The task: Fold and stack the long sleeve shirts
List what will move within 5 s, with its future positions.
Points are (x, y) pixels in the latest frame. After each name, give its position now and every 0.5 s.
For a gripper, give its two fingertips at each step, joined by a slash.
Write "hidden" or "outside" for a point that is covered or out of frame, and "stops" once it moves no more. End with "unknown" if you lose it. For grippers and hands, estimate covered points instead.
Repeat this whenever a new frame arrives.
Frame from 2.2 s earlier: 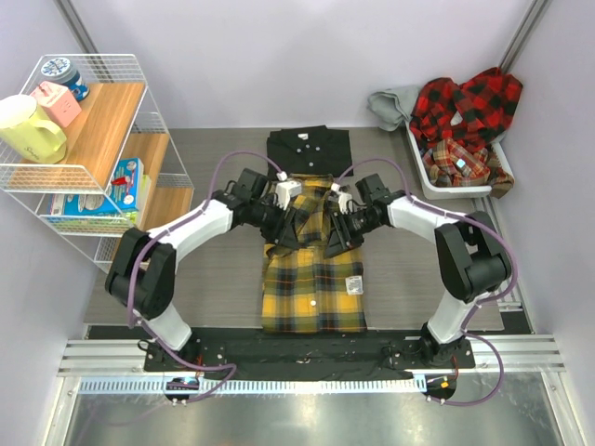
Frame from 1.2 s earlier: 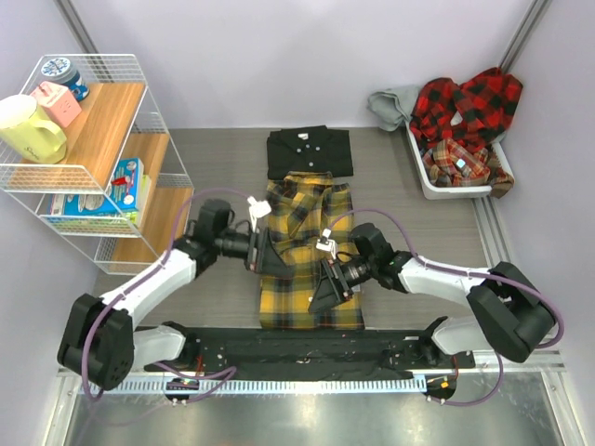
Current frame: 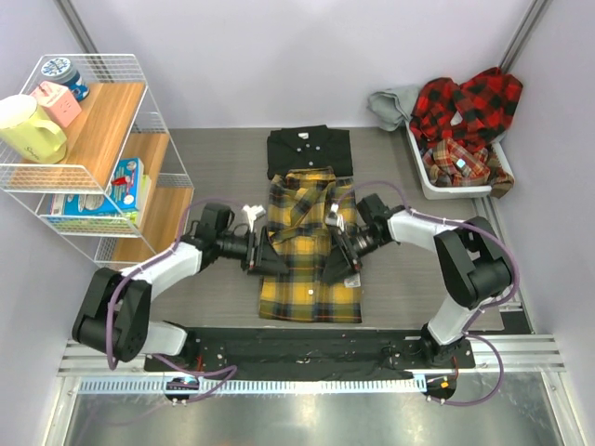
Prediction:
yellow plaid shirt: (311, 247) (311, 247) (311, 248) (311, 248) (311, 249) (312, 251) (313, 254) (314, 256) (312, 266) (312, 267) (311, 258)
robot's left gripper: (279, 275)/(288, 270) (284, 261)/(292, 256) (257, 212)/(278, 229) (277, 251)/(284, 284) (303, 302)/(297, 324) (306, 309)/(302, 324) (307, 315)/(307, 315) (310, 306)/(310, 306) (306, 271)/(305, 271) (305, 260)/(305, 261) (305, 237)/(305, 239)
robot's right gripper: (322, 280)/(328, 284) (302, 250)/(304, 251) (299, 229)/(301, 230) (305, 245)/(308, 245) (306, 246)/(307, 246) (306, 246)/(307, 246) (305, 248)/(307, 248) (306, 277)/(308, 276) (307, 291)/(310, 290) (310, 230)/(313, 228) (312, 216)/(316, 214)

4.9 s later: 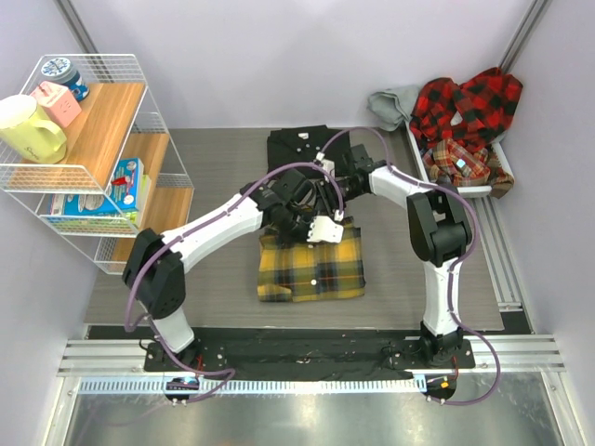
yellow plaid shirt: (311, 259) (311, 257) (313, 276) (316, 303) (316, 303) (315, 293) stops
robot's left gripper: (305, 242)/(305, 243) (306, 235)/(305, 237) (307, 278)/(304, 283) (310, 265)/(307, 282) (307, 278)/(307, 280) (305, 255)/(305, 255) (303, 245)/(302, 252) (270, 231)/(277, 242) (269, 251)/(278, 254) (260, 251)/(272, 250) (268, 257)/(281, 249)
robot's right gripper: (310, 222)/(314, 220) (315, 208)/(320, 207) (320, 215)/(325, 214) (322, 233)/(327, 231) (320, 249)/(324, 247) (322, 252)/(323, 251) (323, 247)/(327, 244) (345, 225)/(356, 221) (343, 243)/(350, 242) stops

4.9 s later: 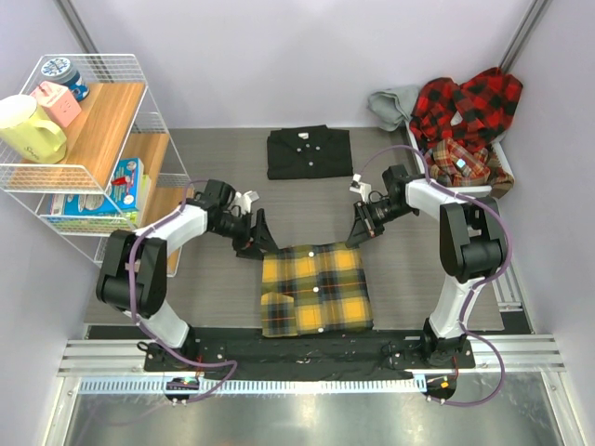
yellow plaid shirt: (315, 289) (314, 288) (312, 284) (313, 283) (315, 279) (316, 271) (317, 265) (320, 260) stops
robot's left gripper: (266, 258)/(279, 251) (268, 246)/(275, 240) (261, 240)/(273, 234) (270, 246)/(272, 245) (274, 239)/(274, 239) (275, 232)/(275, 232) (277, 227)/(277, 227) (273, 224)/(276, 224) (281, 232)/(296, 236) (302, 288)/(317, 280) (290, 282)/(301, 271)
robot's right gripper: (347, 246)/(348, 245) (348, 248)/(348, 248) (347, 245)/(348, 245) (348, 242)/(349, 242) (355, 243)/(355, 243) (353, 235)/(353, 235) (359, 227)/(359, 227) (355, 224)/(357, 224) (349, 210)/(363, 207) (321, 272)/(332, 281) (340, 266)/(348, 278)

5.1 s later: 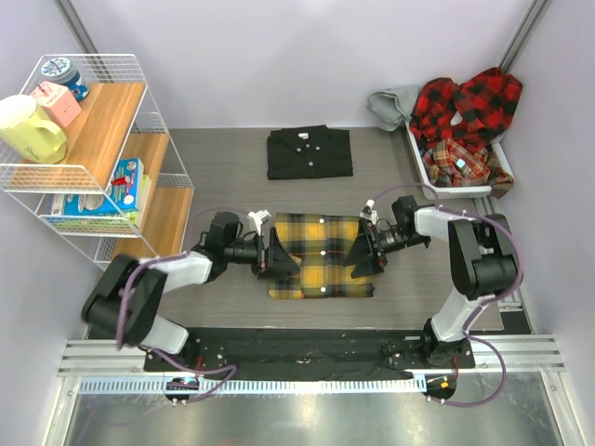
yellow plaid shirt: (322, 256) (323, 257) (327, 261) (328, 264) (333, 278) (350, 284) (349, 284) (347, 283) (309, 235) (261, 181) (277, 236)
robot's left gripper: (289, 277)/(300, 269) (296, 243)/(309, 234) (288, 261)/(302, 256) (251, 219)/(273, 217) (231, 221)/(254, 215) (270, 275)/(287, 267) (303, 275)/(314, 267) (313, 273)/(315, 271) (282, 228)/(283, 228) (260, 168)/(260, 169) (297, 260)/(308, 280)
robot's right gripper: (343, 264)/(351, 275) (335, 232)/(344, 240) (334, 222)/(343, 224) (319, 242)/(336, 231) (339, 283)/(334, 261) (354, 260)/(350, 233) (368, 291)/(372, 269) (367, 290)/(372, 269) (369, 263)/(384, 250) (372, 245)/(387, 244) (377, 243)/(392, 247)

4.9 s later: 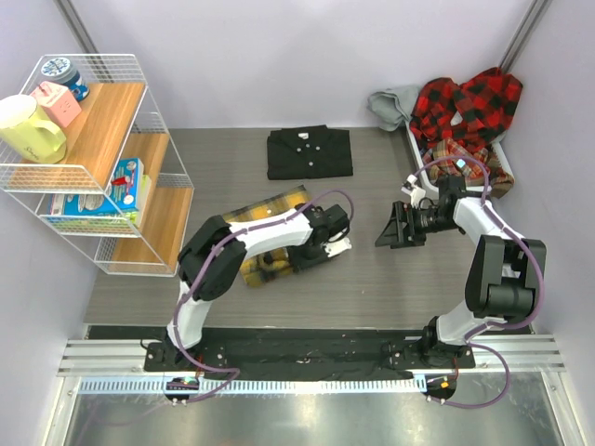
yellow plaid shirt: (277, 236) (279, 238) (282, 240) (311, 258) (320, 261) (341, 275) (347, 274) (350, 266) (353, 258) (354, 256) (345, 257)
robot's left gripper: (292, 261)/(297, 270) (285, 208)/(292, 224) (240, 263)/(241, 271) (363, 301)/(364, 312) (278, 242)/(281, 250) (314, 287)/(322, 297) (296, 231)/(310, 239) (270, 231)/(290, 239) (271, 220)/(292, 224) (299, 265)/(313, 259) (274, 247)/(276, 246)
robot's right gripper: (377, 244)/(391, 246) (374, 241)/(385, 249) (373, 240)/(383, 250) (388, 212)/(402, 220) (386, 233)/(399, 242) (387, 230)/(400, 236) (387, 246)/(398, 246) (372, 224)/(373, 224) (375, 194)/(389, 184) (394, 237)/(411, 236) (373, 249)/(379, 249)

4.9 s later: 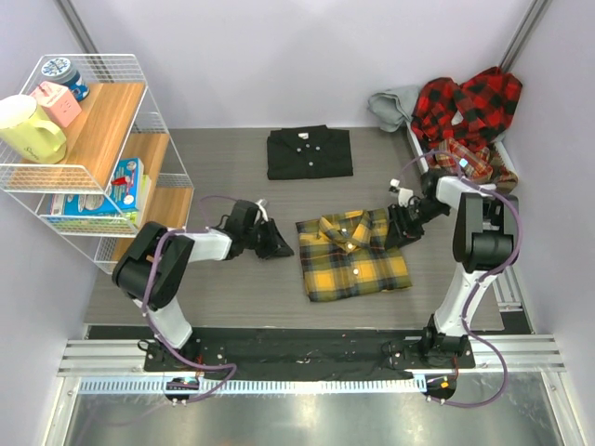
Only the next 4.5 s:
yellow plaid shirt: (353, 256) (327, 262) (326, 262) (325, 255) (318, 231) (315, 199) (312, 166) (310, 139) (310, 142) (310, 145)
robot's left gripper: (289, 253)/(292, 251) (252, 246)/(267, 239) (267, 270)/(283, 263) (280, 255)/(281, 255) (273, 222)/(273, 222) (271, 164)/(271, 164) (270, 138)/(271, 138) (273, 136)/(273, 136) (274, 137)/(275, 137) (253, 128)/(277, 128)
robot's right gripper: (385, 248)/(392, 248) (364, 249)/(379, 251) (358, 242)/(375, 243) (352, 241)/(354, 241) (347, 210)/(348, 210) (344, 150)/(344, 150) (341, 128)/(342, 128) (344, 124)/(345, 124) (344, 129)/(344, 129) (336, 125)/(359, 122)

